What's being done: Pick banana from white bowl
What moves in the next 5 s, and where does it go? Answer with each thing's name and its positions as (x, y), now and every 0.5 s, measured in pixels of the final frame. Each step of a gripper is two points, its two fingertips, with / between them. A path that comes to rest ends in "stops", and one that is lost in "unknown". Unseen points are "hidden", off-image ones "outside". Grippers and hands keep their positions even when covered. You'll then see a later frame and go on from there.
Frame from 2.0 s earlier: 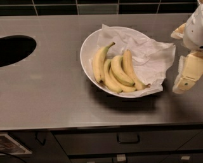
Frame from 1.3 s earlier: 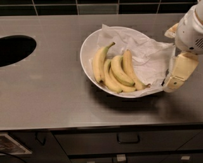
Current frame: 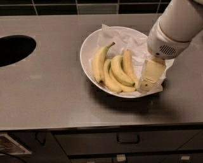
robot gripper: (141, 91)/(148, 42) (132, 92)/(142, 47) (126, 92)/(137, 52) (124, 91)/(134, 56) (122, 89)/(131, 59) (120, 76)/(130, 50) (120, 71)/(131, 46) (123, 75)/(133, 50) (127, 80)/(136, 55) (126, 83)/(135, 58) (124, 89)/(132, 63)

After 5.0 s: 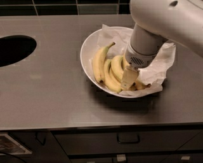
yellow banana: (121, 72) (121, 72) (121, 72) (120, 72) (119, 72) (118, 72) (117, 71) (118, 69) (118, 68) (118, 66) (120, 65)
robot gripper: (124, 89)/(132, 63) (121, 92)/(129, 67) (119, 93)/(127, 68) (119, 92)/(126, 69) (119, 91)/(125, 72) (119, 90)/(124, 75) (120, 89)/(124, 75) (121, 84)/(126, 70) (122, 81)/(127, 67) (123, 78)/(128, 64) (123, 76)/(128, 62)

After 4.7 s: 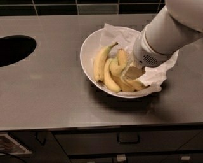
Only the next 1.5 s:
yellow banana: (118, 66) (121, 65) (122, 61) (123, 59)
robot gripper: (124, 78)/(129, 63) (123, 76)/(128, 61) (122, 71)/(128, 57) (123, 69)/(129, 55)

